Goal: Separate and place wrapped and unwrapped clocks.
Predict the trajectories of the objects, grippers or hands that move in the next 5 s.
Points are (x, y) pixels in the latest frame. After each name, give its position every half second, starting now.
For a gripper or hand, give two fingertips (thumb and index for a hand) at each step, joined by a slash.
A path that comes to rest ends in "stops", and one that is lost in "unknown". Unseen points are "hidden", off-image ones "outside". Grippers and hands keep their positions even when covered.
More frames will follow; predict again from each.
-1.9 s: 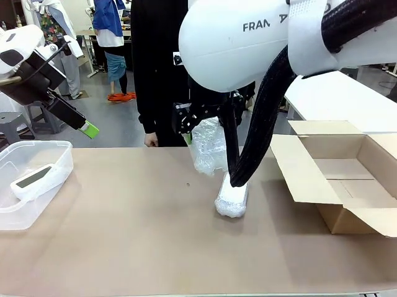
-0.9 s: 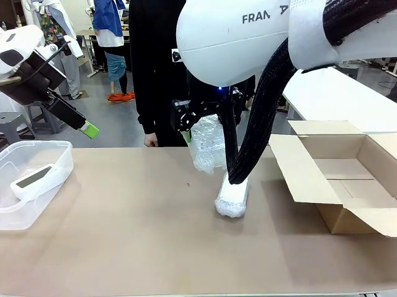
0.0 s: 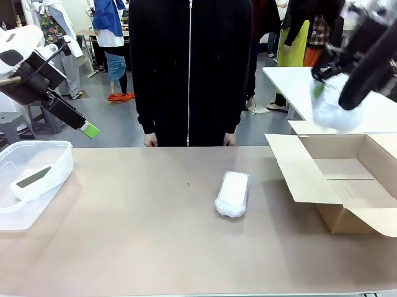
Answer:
bubble-wrapped square clock: (336, 105) (346, 156) (349, 165) (352, 174) (355, 184) (355, 187) (355, 191) stops
robot's right gripper: (345, 103)/(314, 95) (362, 156)/(335, 144) (373, 174)/(348, 159) (365, 182)/(341, 167) (369, 188)/(344, 173) (374, 190)/(345, 174) (378, 185)/(346, 169) (388, 167)/(353, 151) outside/(366, 119) outside/(363, 105) outside/(361, 106)

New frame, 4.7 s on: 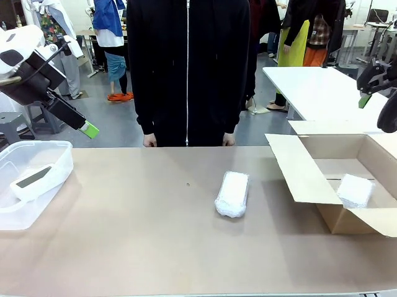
hand on the right: (223, 145)/(228, 147) (223, 145)/(228, 147) (223, 145)/(228, 147) (223, 145)/(228, 147) (223, 145)/(228, 147) (223, 145)/(228, 147) (223, 145)/(228, 147) (223, 145)/(228, 147) (224, 103)/(232, 111) (221, 123)/(236, 140) (224, 124)/(238, 141)
robot's right gripper: outside/(362, 106) outside/(362, 106) outside/(362, 106) outside/(361, 105) (365, 104)/(336, 116) (327, 93)/(317, 117) (319, 100)/(314, 120) stops

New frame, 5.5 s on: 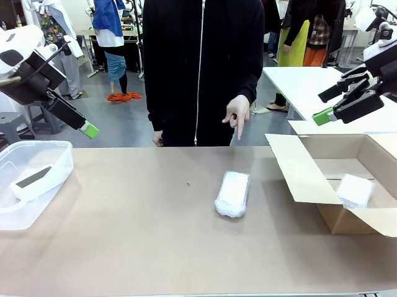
hand on the left: (161, 145)/(159, 147) (158, 145)/(154, 147) (154, 145)/(150, 147) stops
hand on the right: (223, 122)/(239, 139) (219, 122)/(236, 140) (215, 123)/(233, 140) (213, 123)/(231, 140) stops
robot's right gripper: (322, 99)/(316, 120) (318, 99)/(312, 118) (266, 116)/(239, 113) (268, 136)/(234, 125) (257, 168)/(228, 157) (254, 169)/(226, 158) (260, 184)/(231, 176) (253, 193)/(225, 186) (250, 192)/(223, 185) stops

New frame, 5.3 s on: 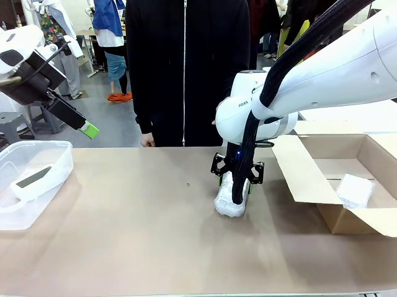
bubble-wrapped oblong clock: (232, 194) (233, 195) (233, 196) (233, 196) (239, 178) (244, 152) (245, 153) (245, 153) (245, 153) (306, 121) (342, 119)
hand on the right: (212, 123)/(230, 140) (212, 124)/(230, 141) (212, 124)/(230, 141) (211, 124)/(229, 141) (213, 41)/(218, 45) outside outside (222, 145)/(226, 147) stops
robot's right gripper: (249, 192)/(221, 185) (250, 195)/(223, 188) (245, 198)/(223, 192) (239, 197)/(231, 195) (254, 178)/(229, 174) (259, 148)/(230, 145) (260, 147)/(230, 144) (260, 147)/(230, 144) (260, 148)/(230, 144) (313, 119)/(280, 115) (371, 116)/(339, 109)

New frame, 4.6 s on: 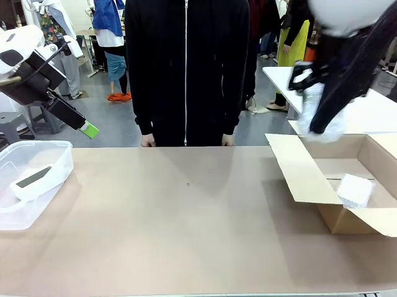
bubble-wrapped oblong clock: (321, 113) (347, 121) (350, 127) (347, 133) (339, 146) (329, 160) (326, 167) stops
robot's right gripper: (336, 112)/(301, 108) (369, 122)/(339, 114) (361, 132)/(334, 122) (362, 136)/(335, 128) (360, 144)/(333, 139) (361, 148)/(329, 141) (363, 147)/(330, 140) (367, 140)/(334, 135) outside/(360, 113) outside/(369, 113) outside/(368, 112)

